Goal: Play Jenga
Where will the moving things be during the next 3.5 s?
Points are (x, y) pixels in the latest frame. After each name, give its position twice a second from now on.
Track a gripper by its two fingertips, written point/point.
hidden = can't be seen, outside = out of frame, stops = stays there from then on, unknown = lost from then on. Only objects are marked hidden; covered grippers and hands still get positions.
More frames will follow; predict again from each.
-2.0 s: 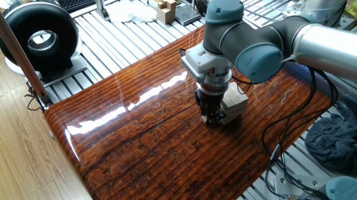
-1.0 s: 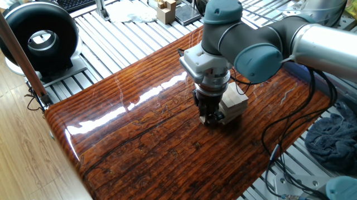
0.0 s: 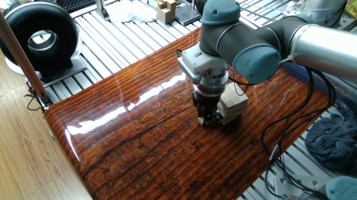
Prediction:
light wooden Jenga block: (209, 117) (208, 118) (206, 118) (205, 118) (202, 118) (197, 119) (193, 120) (189, 121)
gripper: (206, 126)/(201, 119) (205, 126)/(200, 119) (204, 126)/(199, 119) (203, 126)/(198, 119) (201, 127)/(196, 120) (194, 126)/(190, 120) (182, 124)/(172, 106) (163, 105)/(163, 105)

